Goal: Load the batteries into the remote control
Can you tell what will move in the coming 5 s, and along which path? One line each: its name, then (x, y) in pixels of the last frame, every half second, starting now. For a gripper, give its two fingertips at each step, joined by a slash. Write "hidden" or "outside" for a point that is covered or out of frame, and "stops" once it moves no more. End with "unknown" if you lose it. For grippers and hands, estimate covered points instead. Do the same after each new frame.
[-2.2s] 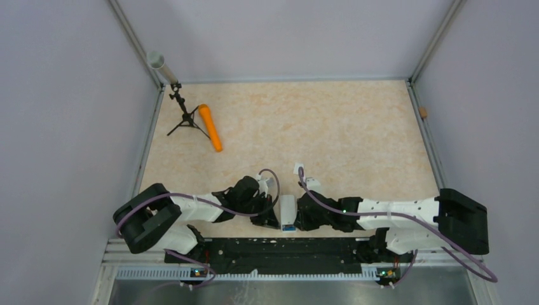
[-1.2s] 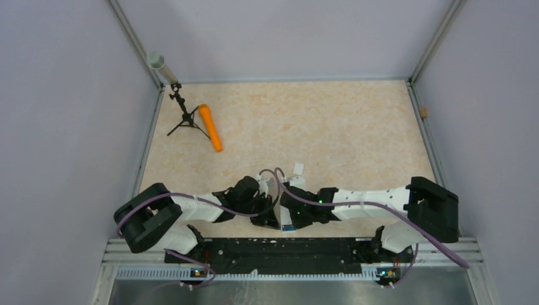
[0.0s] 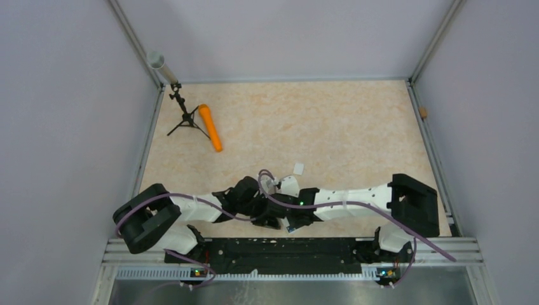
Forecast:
robot's left gripper: (279, 227)/(280, 227) (277, 225)/(278, 225) (269, 217)/(275, 217) (259, 206)/(274, 209) stops
robot's right gripper: (297, 220)/(298, 219) (306, 193)/(315, 189) (298, 180)/(315, 170) (289, 168)/(303, 157) (289, 165)/(302, 156) (292, 171)/(303, 163) (292, 177)/(304, 168) (292, 176)/(304, 166) (289, 177)/(300, 167) (289, 181)/(298, 172) (289, 186)/(298, 176)

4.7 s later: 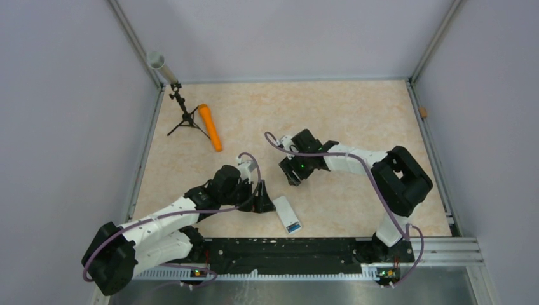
robot's left gripper: (258, 206)/(275, 208) (258, 206)/(275, 208) (258, 206)/(275, 208) (258, 206)/(276, 207) (257, 203)/(275, 204) (273, 189)/(287, 190) (277, 195)/(288, 195) (276, 206)/(286, 207) (271, 206)/(281, 206) (270, 207)/(278, 207) (270, 208)/(277, 208)
robot's right gripper: (290, 184)/(299, 174) (289, 186)/(298, 176) (289, 187)/(298, 178) (289, 185)/(296, 178) (294, 193)/(302, 186) (297, 212)/(305, 205) (302, 224)/(311, 217) (302, 229)/(311, 222) (305, 235)/(312, 226) (301, 235)/(309, 226) (299, 235)/(307, 226)

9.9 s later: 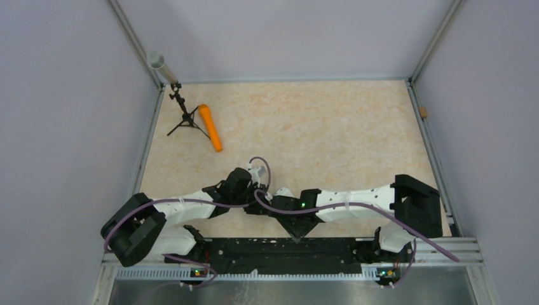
robot's left gripper: (271, 213)/(274, 213) (271, 213)/(274, 213) (272, 213)/(275, 213) (272, 214)/(276, 214) (273, 214)/(276, 214) (269, 212)/(275, 212) (264, 208)/(273, 209) (270, 201)/(278, 202) (270, 208)/(277, 209) (269, 213)/(275, 213) (267, 214)/(274, 215)
robot's right gripper: (297, 236)/(306, 228) (299, 236)/(307, 229) (298, 236)/(307, 228) (298, 235)/(306, 228) (298, 235)/(306, 228) (295, 235)/(306, 225) (297, 230)/(310, 219) (302, 227)/(317, 222) (297, 231)/(310, 229) (291, 231)/(305, 230) (295, 219)/(308, 220)

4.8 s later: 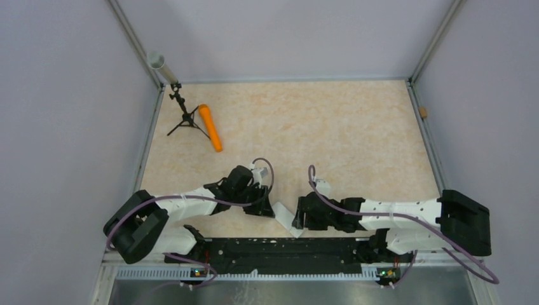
white battery cover: (296, 231) (296, 229) (296, 228) hidden hidden hidden hidden (307, 211) stops
robot's left gripper: (269, 215)/(274, 215) (263, 210)/(272, 211) (263, 203)/(274, 204) (254, 197)/(269, 197) (251, 198)/(267, 198) (253, 207)/(268, 206) (261, 212)/(275, 212) (273, 213)/(282, 212) (277, 213)/(282, 212) stops
robot's right gripper: (293, 223)/(307, 224) (296, 222)/(309, 222) (290, 247)/(301, 243) (270, 240)/(280, 235) (274, 233)/(285, 228) (287, 229)/(298, 223) (296, 227)/(308, 221) (307, 210)/(321, 208) (311, 209)/(321, 208) (310, 209)/(318, 208) (309, 210)/(314, 210)

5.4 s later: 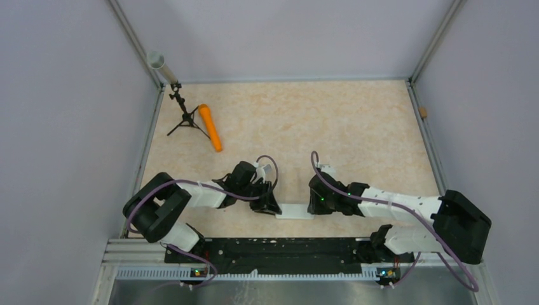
white remote control: (295, 211) (295, 211) (295, 211) (295, 211) (295, 212) (295, 215) (296, 216) (297, 214) (291, 196) (283, 183) (272, 181)
white battery cover: (309, 211) (309, 211) (309, 211) (309, 211) (309, 214) (306, 223) (305, 226) (304, 227) (298, 210) (289, 199) (279, 198)
robot's left gripper: (278, 213)/(281, 212) (278, 213)/(282, 213) (267, 206)/(279, 205) (248, 200)/(265, 197) (242, 201)/(260, 198) (240, 204)/(258, 201) (241, 206)/(258, 202) (246, 201)/(262, 197) (255, 190)/(268, 186) (266, 177)/(271, 174) (269, 171)/(268, 170)
robot's right gripper: (309, 211)/(313, 210) (306, 211)/(316, 209) (296, 204)/(313, 193) (290, 212)/(305, 196) (286, 219)/(300, 204) (287, 227)/(301, 211) (286, 225)/(293, 218) (296, 221)/(305, 213) (295, 199)/(306, 194) (278, 188)/(286, 185) (270, 189)/(273, 186)

